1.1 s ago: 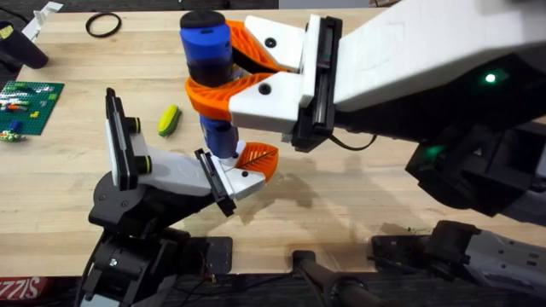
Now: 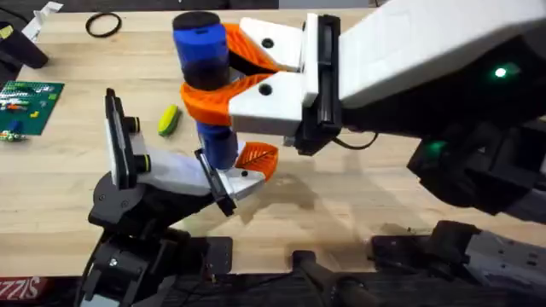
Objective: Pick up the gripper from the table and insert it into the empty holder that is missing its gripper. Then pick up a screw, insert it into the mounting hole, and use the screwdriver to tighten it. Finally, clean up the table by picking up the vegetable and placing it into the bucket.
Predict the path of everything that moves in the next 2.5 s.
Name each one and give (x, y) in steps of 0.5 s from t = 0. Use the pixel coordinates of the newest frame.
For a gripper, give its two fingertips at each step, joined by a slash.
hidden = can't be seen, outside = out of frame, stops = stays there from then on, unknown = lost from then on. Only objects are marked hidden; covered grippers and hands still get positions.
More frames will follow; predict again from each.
blue and black electric screwdriver: (207, 84) (214, 81) (220, 77) (222, 71) (221, 64) (220, 57)
right gripper: (182, 88)/(190, 48) (188, 82)/(197, 42) (195, 76)/(203, 36) (197, 70)/(205, 29) (195, 64)/(203, 21) (193, 57)/(201, 14)

